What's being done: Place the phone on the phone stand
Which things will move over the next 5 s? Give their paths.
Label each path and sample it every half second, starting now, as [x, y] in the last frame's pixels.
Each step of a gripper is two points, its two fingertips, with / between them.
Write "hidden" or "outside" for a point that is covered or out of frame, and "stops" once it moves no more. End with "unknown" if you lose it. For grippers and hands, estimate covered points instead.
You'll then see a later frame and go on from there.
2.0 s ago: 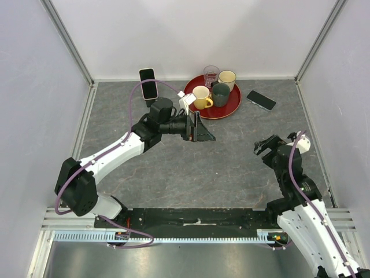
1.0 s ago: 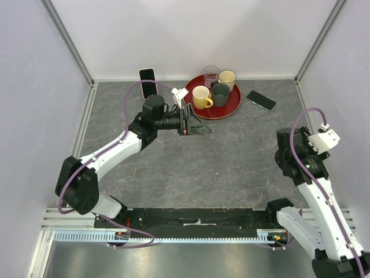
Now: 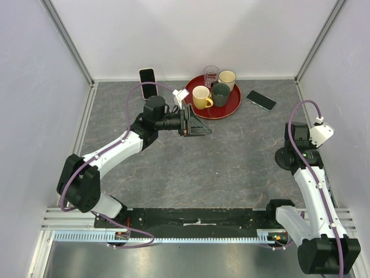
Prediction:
black round-base phone stand: [291, 154] [292, 152] [287, 151] [247, 153] [209, 156] [198, 158] stops
robot's left gripper: [205, 134]/[211, 132] [206, 133]/[211, 131] [206, 133]/[211, 131] [201, 128]/[206, 126] [191, 121]/[197, 117] [191, 121]/[197, 117] [191, 122]/[196, 118] [191, 123]/[196, 118] [192, 123]/[197, 118] stops
robot's right gripper: [298, 146]/[304, 152] [299, 145]/[305, 151] [301, 147]/[301, 147] [268, 143]/[268, 143] [219, 150]/[219, 150] [204, 150]/[210, 150] [202, 146]/[223, 143] [251, 131]/[267, 142] [266, 99]/[274, 112] [267, 86]/[270, 91] [266, 88]/[270, 93]

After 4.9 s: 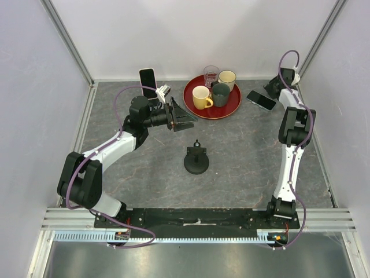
black phone in clear case: [261, 100] [255, 105] [253, 107] [251, 105] [249, 104] [248, 109] [248, 123] [245, 138] [234, 147] [220, 151] [220, 151]
robot's left gripper: [194, 124]/[197, 119] [194, 124]/[197, 119] [194, 124]/[197, 119] [194, 124]/[197, 119] [194, 124]/[197, 119] [194, 124]/[197, 119] [194, 124]/[197, 119] [194, 124]/[197, 119] [199, 128]/[202, 124] [201, 130]/[207, 129] [198, 128]/[204, 125]
robot's right gripper: [266, 88]/[270, 93] [260, 103]/[266, 109] [251, 111]/[267, 117] [248, 108]/[264, 109] [240, 108]/[256, 107] [241, 108]/[255, 107] [241, 121]/[256, 123] [239, 139]/[254, 142] [233, 139]/[245, 141] [239, 128]/[245, 128] [214, 141]/[230, 136]

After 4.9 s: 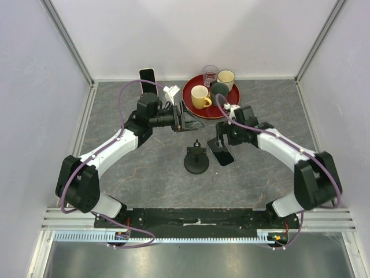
black phone in clear case: [220, 151] [220, 151] [220, 151] [220, 151] [220, 152] [227, 155] [231, 146] [222, 146] [214, 149] [210, 146] [206, 133]
robot's left gripper: [198, 128]/[204, 126] [197, 126]/[203, 124] [198, 126]/[203, 124] [198, 126]/[203, 124] [198, 126]/[203, 124] [197, 126]/[202, 123] [198, 127]/[202, 123] [206, 135]/[212, 134] [212, 139]/[212, 139] [207, 134]/[207, 134] [196, 125]/[196, 125]
robot's right gripper: [218, 144]/[234, 140] [212, 148]/[228, 141] [210, 151]/[225, 144] [211, 151]/[226, 144] [212, 151]/[224, 145] [217, 152]/[231, 146] [225, 143]/[240, 137] [218, 144]/[232, 134] [204, 151]/[217, 138] [204, 150]/[223, 138] [207, 149]/[222, 143]

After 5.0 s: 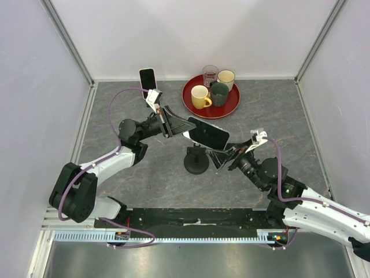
black phone in clear case: [206, 133] [206, 131] [212, 133] [246, 135] [223, 158] [219, 167] [216, 164] [207, 150] [204, 145] [207, 149] [218, 153]
robot's left gripper: [196, 125]/[196, 125] [196, 124]/[196, 124] [201, 124]/[198, 125] [195, 119]/[194, 127] [216, 143]/[214, 152] [222, 166]/[221, 167] [219, 164]/[219, 164] [203, 148]/[203, 149] [201, 141]/[201, 141] [204, 145]/[204, 145] [213, 140]/[212, 148]
robot's right gripper: [207, 149]/[221, 143] [208, 143]/[212, 139] [217, 140]/[218, 140] [251, 143]/[252, 142] [225, 167]/[226, 166] [228, 172]/[229, 170] [218, 168]/[227, 156] [195, 164]/[202, 153] [198, 163]/[201, 153] [199, 158]/[200, 156] [213, 161]/[214, 160]

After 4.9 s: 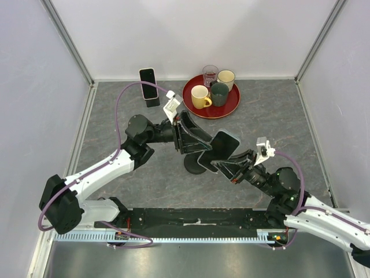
black phone in clear case: [219, 151] [216, 164] [214, 168] [212, 170] [212, 169] [203, 151] [174, 133] [175, 131] [180, 136] [181, 135] [187, 139]
robot's left gripper: [213, 139]/[212, 147] [218, 151]/[215, 159] [220, 159]/[218, 165] [219, 161]/[218, 164] [219, 161]/[218, 162] [209, 140]/[209, 141] [168, 121]/[169, 121] [175, 119]/[176, 120] [181, 126]/[182, 127] [180, 124]/[181, 125] [188, 130]/[188, 130]
robot's right gripper: [211, 160]/[212, 159] [215, 173]/[215, 172] [212, 178]/[213, 177] [211, 179]/[212, 177] [211, 179]/[212, 178] [213, 167]/[228, 157] [204, 158]/[219, 152] [200, 152]/[206, 150] [203, 152]/[207, 149] [207, 149]/[210, 146] [205, 149]/[214, 143]

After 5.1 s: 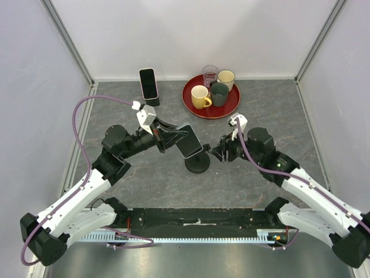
black phone in clear case: [188, 141] [187, 140] [187, 140] [188, 141] [194, 147] [203, 154] [209, 150] [205, 149] [203, 148] [200, 147] [197, 144]
robot's left gripper: [187, 130]/[188, 131] [185, 129]/[185, 130] [185, 129]/[186, 130] [186, 129]/[186, 130] [195, 138]/[196, 138] [210, 149]/[210, 150] [215, 146]/[214, 147] [209, 141]/[209, 142] [208, 139]/[208, 139] [203, 135]/[203, 135] [198, 130]/[199, 130]
robot's right gripper: [210, 150]/[218, 145] [208, 153]/[215, 149] [208, 148]/[214, 145] [208, 147]/[210, 145] [209, 145]/[209, 145] [203, 143]/[203, 143] [203, 145]/[203, 145] [203, 144]/[203, 144] [206, 143]/[206, 143] [208, 144]/[208, 144] [206, 140]/[206, 140]

